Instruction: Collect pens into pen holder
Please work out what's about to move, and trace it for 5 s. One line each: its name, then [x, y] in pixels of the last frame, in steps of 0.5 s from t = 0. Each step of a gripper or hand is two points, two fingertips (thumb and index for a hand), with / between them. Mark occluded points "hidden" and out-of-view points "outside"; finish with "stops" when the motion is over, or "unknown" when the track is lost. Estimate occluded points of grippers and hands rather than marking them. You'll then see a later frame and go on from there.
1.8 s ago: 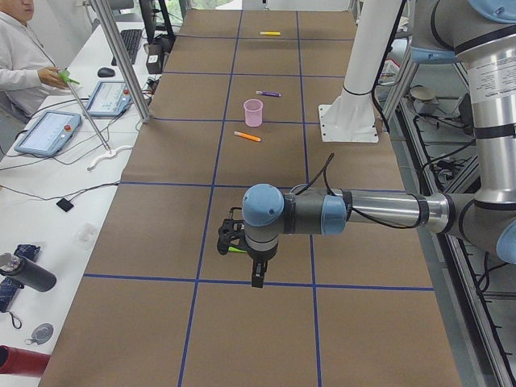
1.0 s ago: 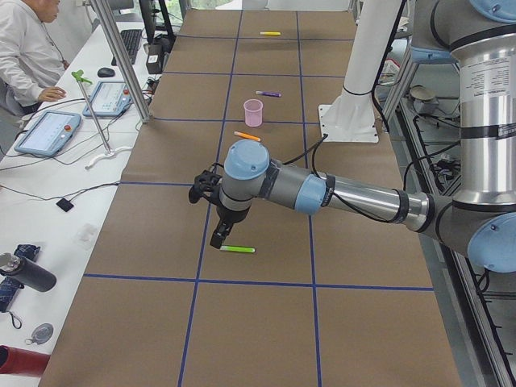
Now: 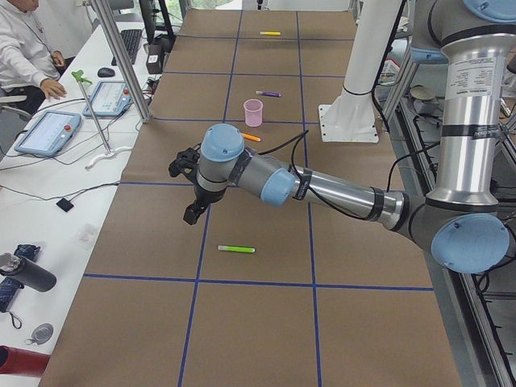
yellow pen: [270, 33] [270, 33] [270, 33] [270, 33] [269, 33] [259, 37] [250, 40] [244, 50] [244, 71] [245, 86] [248, 92]
human hand on the left: [60, 86]/[66, 94] [70, 83]/[76, 91] [71, 83]/[77, 90] [71, 83]/[77, 90] [70, 83]/[75, 90] [58, 81]/[63, 88] [47, 80]/[52, 87] [40, 79]/[44, 85] outside outside outside
human hand on the right: [56, 61]/[62, 66] [56, 61]/[62, 65] [57, 59]/[63, 64] [58, 58]/[64, 62] [58, 57]/[65, 61] [62, 56]/[68, 59] [65, 54]/[72, 58] stops
robot's right gripper: [259, 14]/[259, 7] [261, 27]/[262, 21] [264, 33]/[264, 28] [265, 37]/[265, 32] [265, 37]/[265, 35] [259, 35]/[258, 34] [243, 38]/[243, 37] [235, 53]/[234, 53] [238, 76]/[236, 75] [240, 85]/[239, 85] [245, 91]/[244, 90]

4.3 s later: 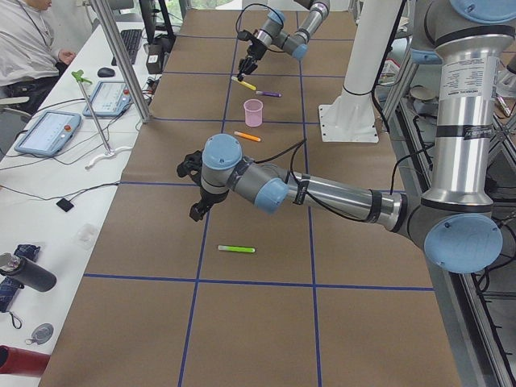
yellow pen: [244, 83] [247, 89] [250, 96] [252, 105] [252, 111] stops
green pen: [237, 249] [237, 249] [237, 249] [237, 249] [237, 249] [237, 249] [237, 249] [237, 249] [237, 249] [237, 250] [235, 239]
robot's left gripper: [200, 217]/[220, 198] [201, 218]/[221, 199] [201, 217]/[221, 199] [201, 216]/[221, 198] [209, 216]/[224, 195] [220, 232]/[230, 211] [219, 252]/[228, 231] [219, 254]/[226, 236] [223, 251]/[227, 242] [225, 253]/[228, 244] [226, 252]/[228, 248]
robot's right gripper: [239, 82]/[237, 81] [243, 89]/[242, 88] [246, 94]/[244, 93] [250, 96]/[245, 90] [242, 84]/[238, 77] [235, 61]/[234, 55] [230, 37]/[229, 29] [233, 23]/[230, 17] stops

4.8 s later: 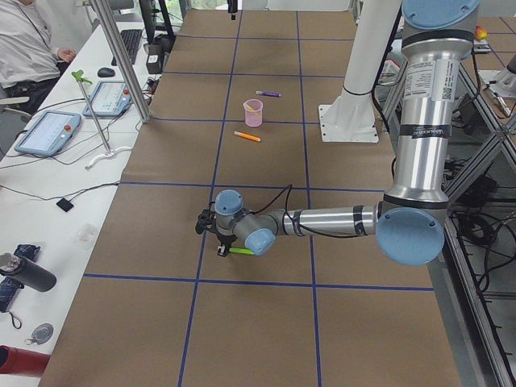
green pen: [238, 251] [230, 212] [222, 174] hidden hidden hidden hidden hidden [252, 110] hidden hidden
human hand on the right: [66, 55]/[73, 59] [64, 59]/[71, 62] [63, 64]/[69, 65] [59, 68]/[66, 67] stops
robot's left gripper: [226, 253]/[228, 247] [225, 244]/[227, 240] [212, 186]/[214, 183] [212, 131]/[214, 128] [232, 87]/[235, 85] [239, 78]/[241, 76] [239, 85]/[242, 83] [241, 89]/[251, 81] [237, 96]/[251, 84] [222, 113]/[236, 99] [208, 140]/[221, 124]
robot's right gripper: [233, 22]/[230, 15] [234, 22]/[230, 15] [234, 22]/[231, 16] [234, 22]/[231, 16] [234, 22]/[231, 16] [233, 22]/[230, 16] [233, 22]/[230, 16] [233, 22]/[230, 16] [233, 23]/[230, 17] [237, 30]/[236, 24] [243, 53]/[245, 46]

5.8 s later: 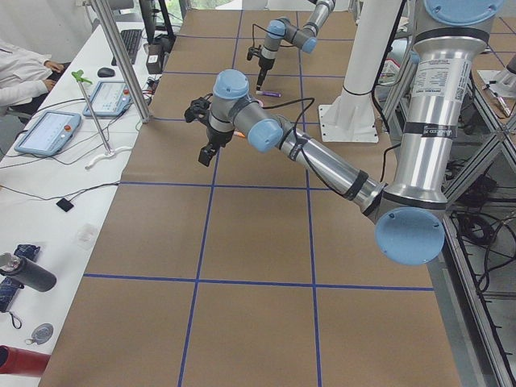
robot's left gripper: [206, 164]/[221, 147] [211, 165]/[227, 147] [213, 166]/[228, 148] [213, 166]/[228, 149] [213, 168]/[228, 150] [214, 169]/[228, 151] [214, 172]/[227, 154] [213, 173]/[227, 155] [213, 172]/[227, 153] [224, 154]/[237, 137] [236, 142]/[246, 125]
robot's right gripper: [258, 91]/[261, 83] [263, 97]/[265, 89] [265, 98]/[266, 93] [265, 95]/[265, 94] [254, 88]/[255, 86] [241, 80]/[242, 79] [240, 86]/[241, 85] [244, 91]/[245, 90] [245, 92]/[250, 87] [240, 85]/[247, 78] [232, 66]/[236, 58]

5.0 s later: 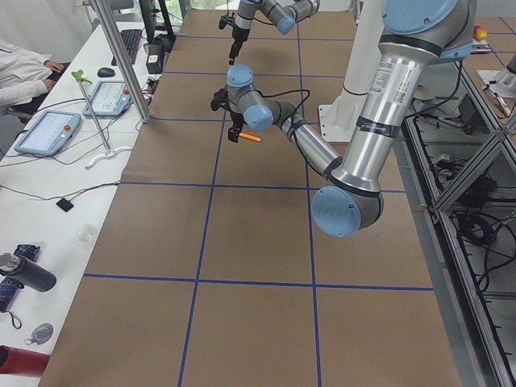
orange pen: [248, 136] [248, 136] [248, 136] [248, 136] [248, 136] [248, 136] [248, 136] [246, 133] [245, 129] [244, 117] [243, 94]
robot's left gripper: [236, 142]/[246, 125] [234, 140]/[242, 124] [236, 135]/[244, 121] [237, 134]/[243, 125] [241, 135]/[247, 128] [242, 137]/[246, 131] [242, 138]/[245, 133] [242, 138]/[245, 134] [242, 135]/[244, 133] [238, 111]/[240, 109] [240, 90]/[242, 88]
robot's right gripper: [232, 67]/[236, 59] [229, 45]/[231, 38] [231, 28]/[231, 21] [233, 21]/[232, 15] [235, 17]/[233, 11] stops

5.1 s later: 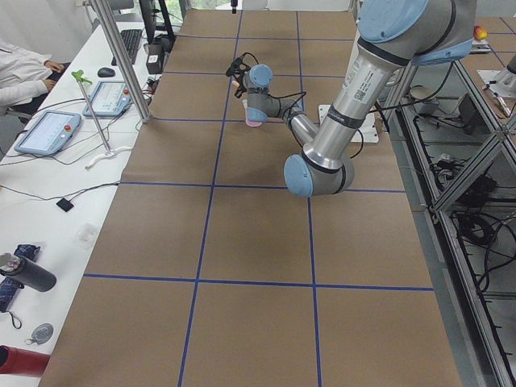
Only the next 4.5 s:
orange pen: [243, 89] hidden hidden hidden hidden hidden [256, 108] stops
robot's left gripper: [240, 89]/[242, 87] [241, 88]/[244, 86] [244, 90]/[247, 87] [246, 90]/[248, 88] [244, 92]/[250, 86] [236, 100]/[247, 88] [216, 117]/[229, 102] [194, 153]/[209, 136] [176, 199]/[194, 181] [159, 234]/[179, 213]
robot's right gripper: [234, 15]/[233, 9] [234, 15]/[232, 9] [234, 15]/[232, 9] [234, 15]/[232, 9] [234, 15]/[232, 8] [234, 12]/[232, 5] [239, 6]/outside [255, 6]/outside [260, 8]/[260, 1] [261, 9]/[261, 2]

